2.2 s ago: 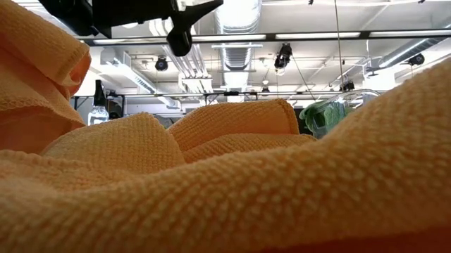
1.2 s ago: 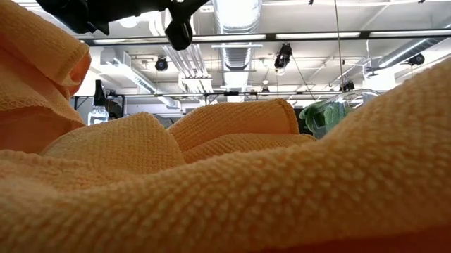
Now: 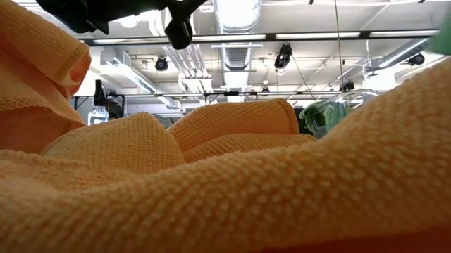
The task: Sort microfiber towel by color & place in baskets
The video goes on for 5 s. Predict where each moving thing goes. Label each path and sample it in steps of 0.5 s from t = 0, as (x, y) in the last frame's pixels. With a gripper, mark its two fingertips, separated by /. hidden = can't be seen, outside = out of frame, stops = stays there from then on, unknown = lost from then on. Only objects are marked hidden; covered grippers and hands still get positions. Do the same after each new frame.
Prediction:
green microfiber towel: (445, 41) (416, 53) (387, 66) (364, 77) (350, 84) (360, 95) (366, 107) (366, 115) stops
robot's left gripper: outside outside outside outside (225, 3)/outside (224, 9)/outside stops
robot's right gripper: outside outside outside outside outside (367, 23)/(367, 23) (411, 51)/(411, 51) outside outside outside (411, 44)/(416, 49)

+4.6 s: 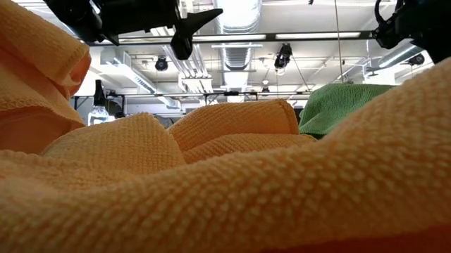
robot's left gripper: (224, 8)/outside (225, 7)/outside (225, 7)/outside (225, 4)/outside outside outside outside outside stops
robot's right gripper: outside (398, 33)/(403, 39) (404, 18)/(409, 24) outside outside outside outside outside outside outside outside

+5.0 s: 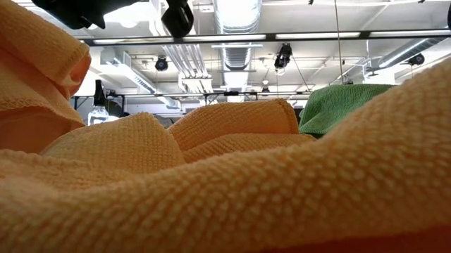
green microfiber towel: (366, 115) (366, 115) (366, 115) (366, 115) (373, 108) stops

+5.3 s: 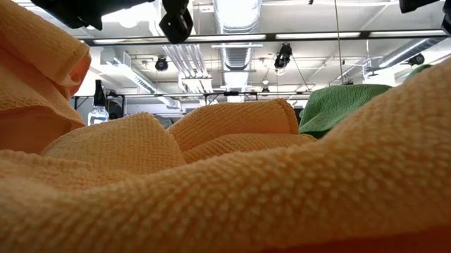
green microfiber towel: (371, 109) (371, 113) (371, 114) (376, 110) (389, 91) (389, 80) (386, 73) (382, 71) (369, 70) (355, 86) (355, 98)
robot's left gripper: outside outside outside outside outside outside (223, 6)/outside stops
robot's right gripper: outside outside outside outside (444, 26)/(444, 26) outside outside outside outside (341, 20)/(341, 20) (397, 58)/(397, 58)

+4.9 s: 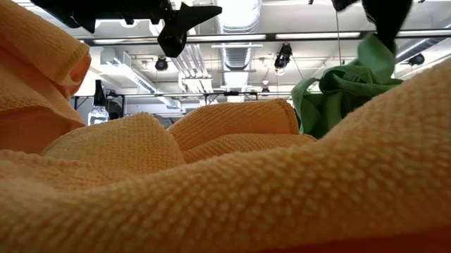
robot's left gripper: (224, 4)/outside (224, 1)/outside outside outside outside outside outside outside outside outside (143, 6)/outside
robot's right gripper: (381, 49)/(381, 50) (433, 71)/(433, 71) (437, 69)/(437, 69) (420, 59)/(422, 62) (375, 26)/(379, 32) (320, 16)/(325, 26) (286, 36)/(291, 45) (230, 60)/(237, 69) (215, 62)/(223, 71) (210, 62)/(219, 71) (217, 83)/(226, 89)

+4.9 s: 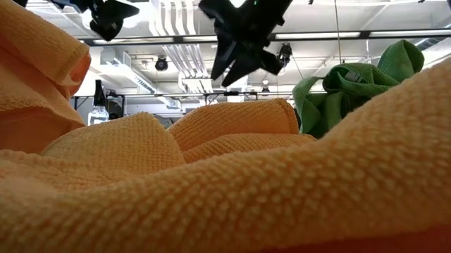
light green microfiber towel: hidden hidden hidden hidden hidden hidden hidden hidden (202, 117) (228, 103) (250, 72)
robot's left gripper: (145, 7)/outside (138, 8)/outside (129, 12)/outside (132, 14)/outside (133, 16)/outside (136, 23)/(130, 7) stops
robot's right gripper: (216, 74)/(224, 80) (200, 125)/(210, 131) (173, 124)/(183, 129) (170, 118)/(178, 123) (172, 127)/(179, 132) (184, 151)/(191, 154) (185, 157)/(192, 160) (188, 157)/(188, 157) (194, 98)/(194, 98) (231, 66)/(231, 66) (259, 34)/(259, 34)

